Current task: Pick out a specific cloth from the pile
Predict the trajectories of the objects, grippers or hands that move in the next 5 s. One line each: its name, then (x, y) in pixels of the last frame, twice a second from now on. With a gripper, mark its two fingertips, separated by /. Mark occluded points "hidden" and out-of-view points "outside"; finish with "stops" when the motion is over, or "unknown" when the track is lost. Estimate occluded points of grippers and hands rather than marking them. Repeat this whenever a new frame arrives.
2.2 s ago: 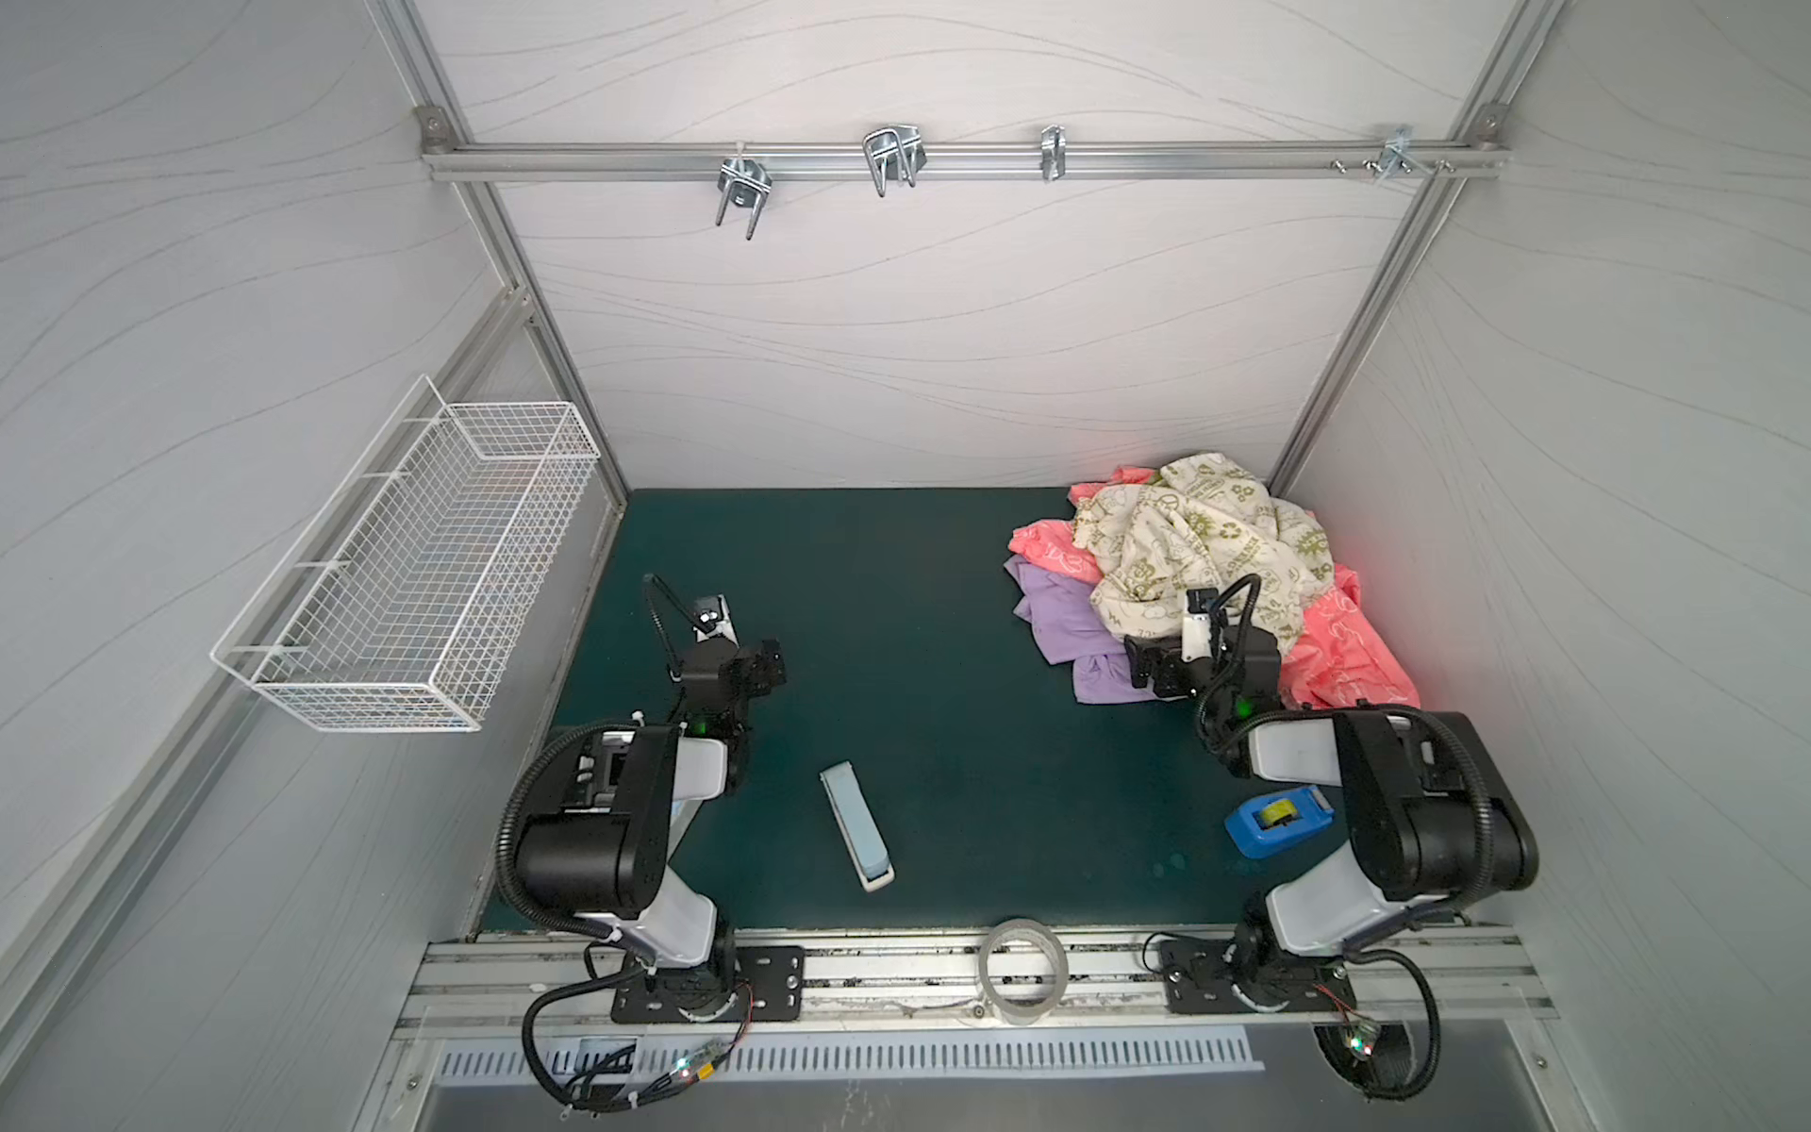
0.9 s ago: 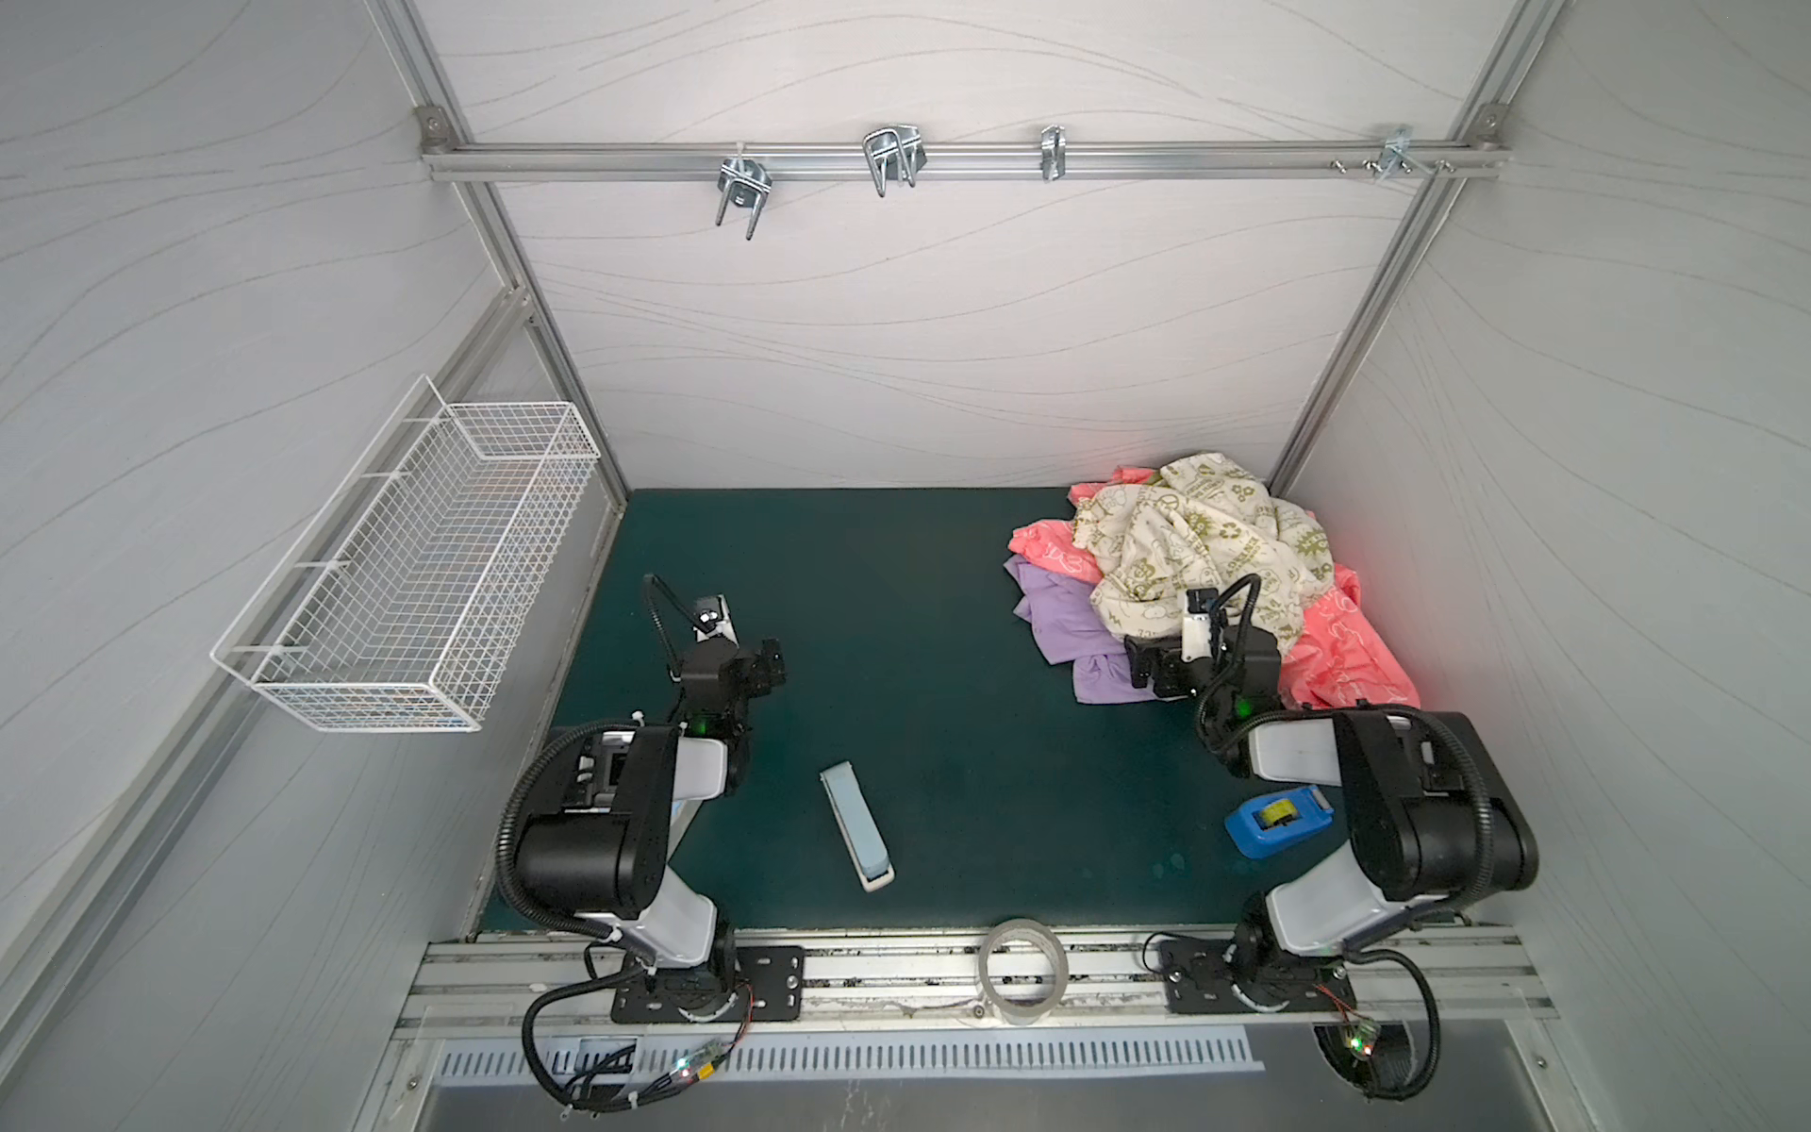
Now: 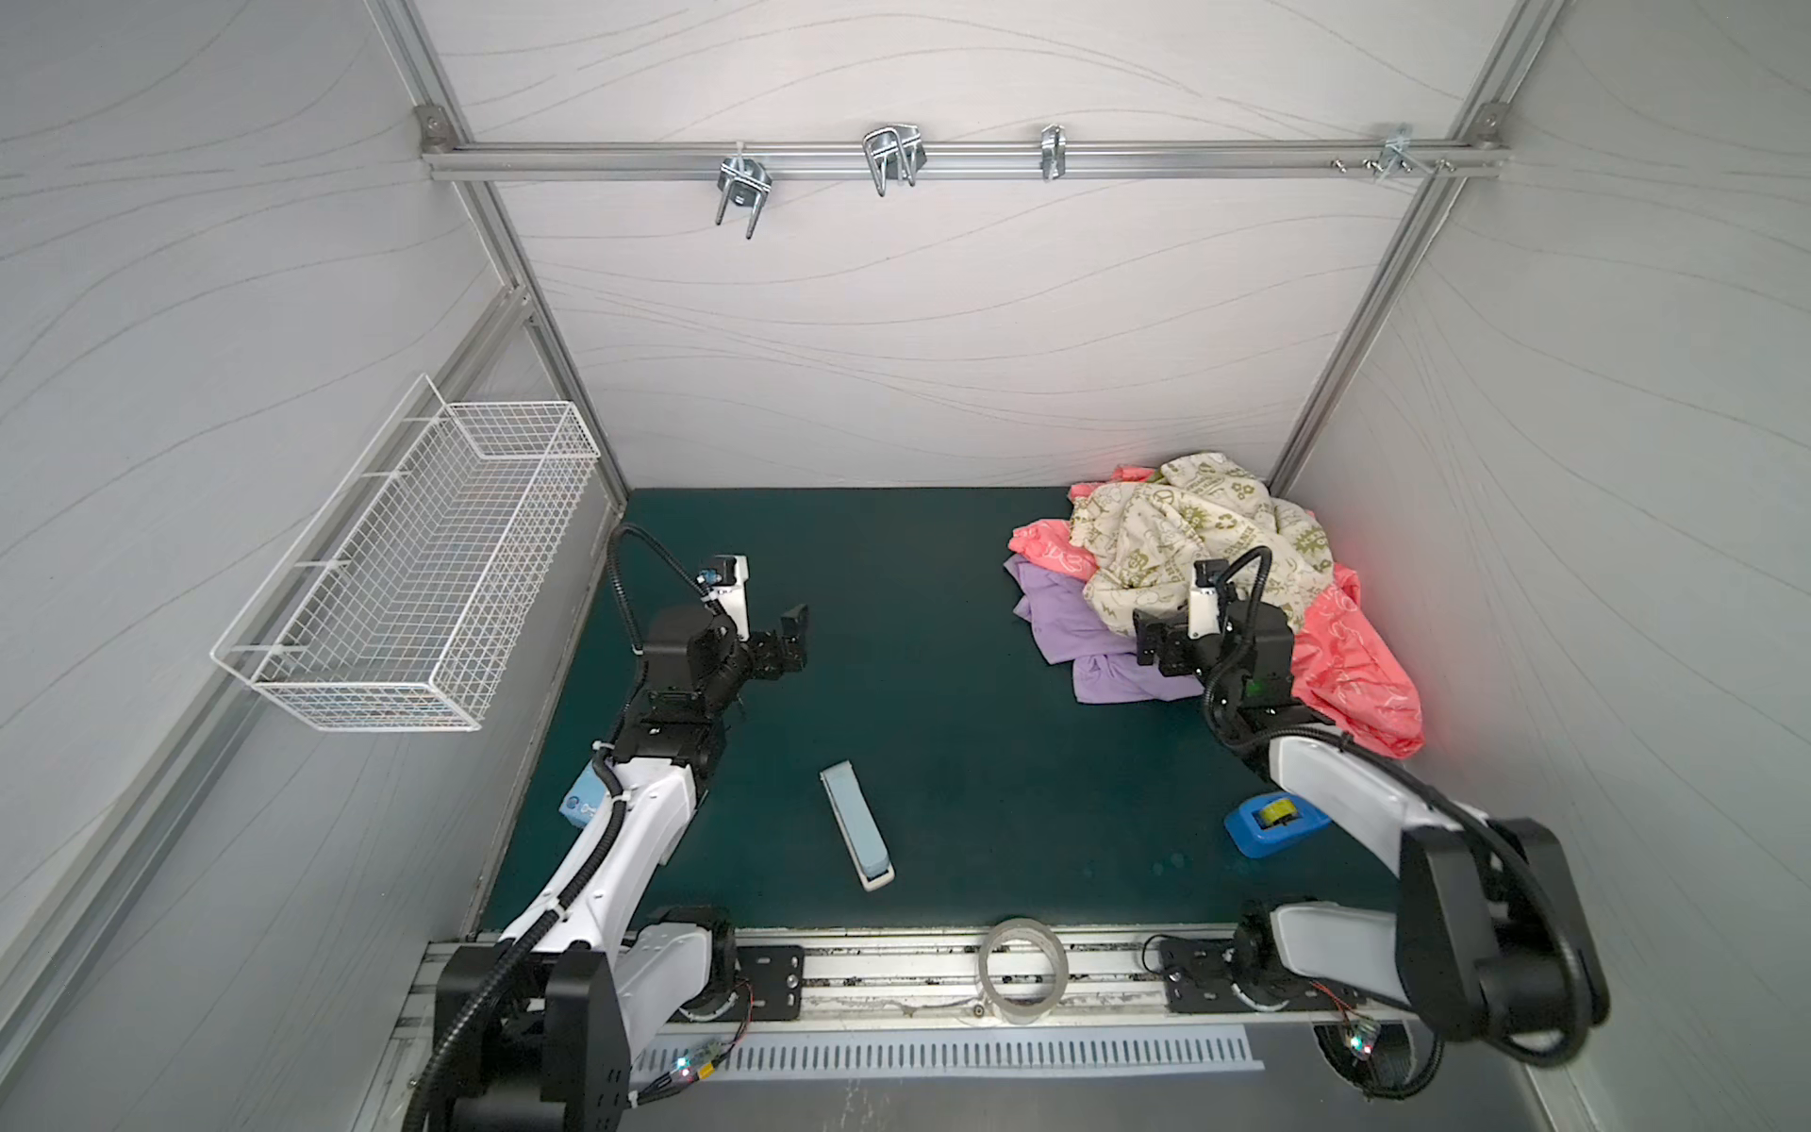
purple cloth: (1092, 628) (1097, 630) (1101, 631) (1101, 631) (1101, 631) (1101, 631) (1101, 623) (1087, 607) (1040, 565) (943, 534) (903, 587)
left gripper: (806, 608)/(804, 659) (846, 639)/(863, 679) (864, 660)/(897, 700) (877, 668)/(903, 719) (881, 672)/(903, 725) (883, 673)/(905, 727) (886, 675)/(908, 733) (889, 677)/(910, 740) stops
right gripper: (1135, 614)/(1140, 659) (1078, 604)/(1093, 649) (1014, 603)/(1033, 638) (1004, 600)/(1018, 630) (1016, 598)/(1026, 623) (1021, 595)/(1029, 613) (1046, 558)/(1053, 575) (1075, 505)/(1080, 523) (1066, 435)/(1073, 451) (949, 383)/(953, 393) (902, 472)/(905, 481)

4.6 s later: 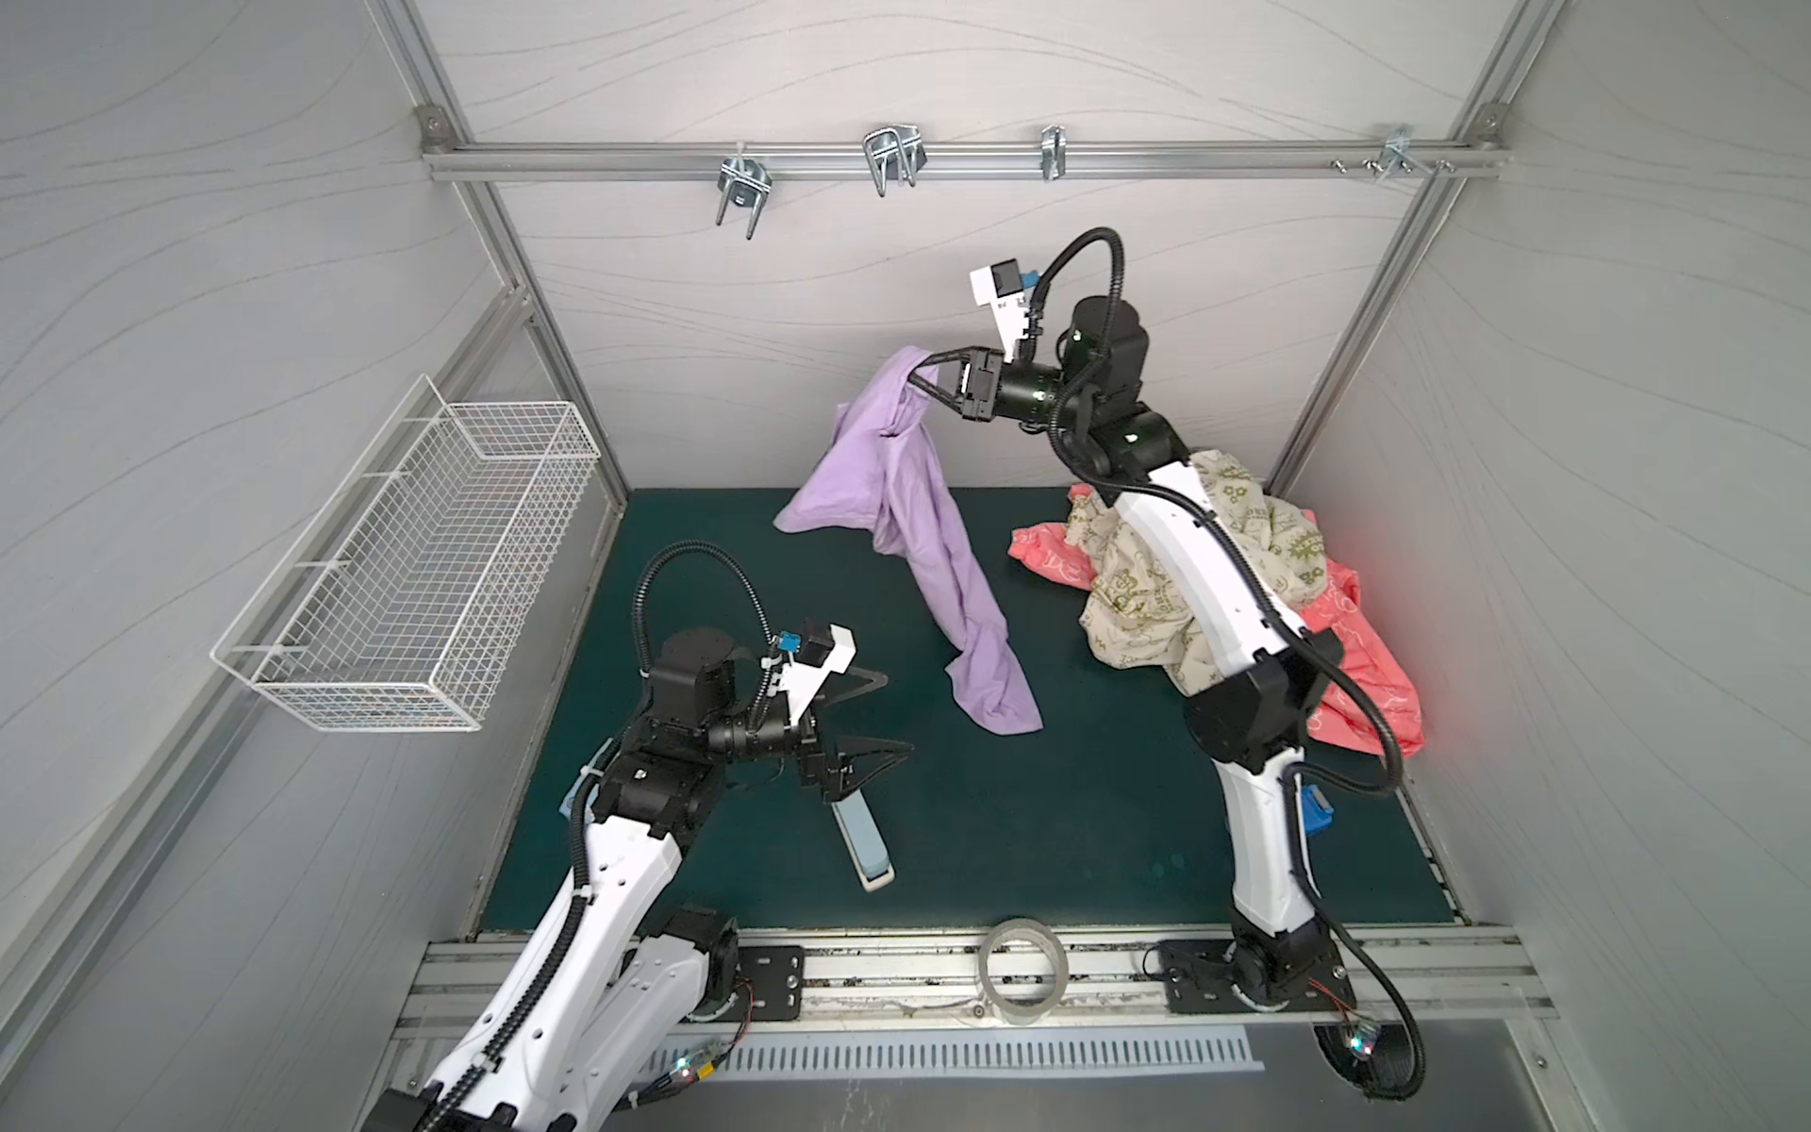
purple cloth: (911, 526) (901, 609) (887, 639) (872, 642) (809, 636) (787, 632) stops
left gripper: (888, 679)/(914, 750) (888, 681)/(914, 754) (888, 682)/(914, 756) (888, 682)/(914, 756) (887, 682)/(914, 756) (886, 682)/(914, 756) (886, 680)/(914, 756) (847, 636)/(851, 704) (793, 652)/(797, 694) (778, 658)/(786, 692) (773, 640)/(782, 679)
right gripper: (908, 371)/(911, 379) (900, 509)/(903, 517) (902, 585)/(906, 595) (908, 631)/(914, 642) (844, 615)/(854, 632) (821, 611)/(833, 633) (855, 599)/(849, 631) (1031, 588)/(1029, 627) (1115, 627)/(1119, 665) (1133, 661)/(1140, 700) (1135, 641)/(1141, 679)

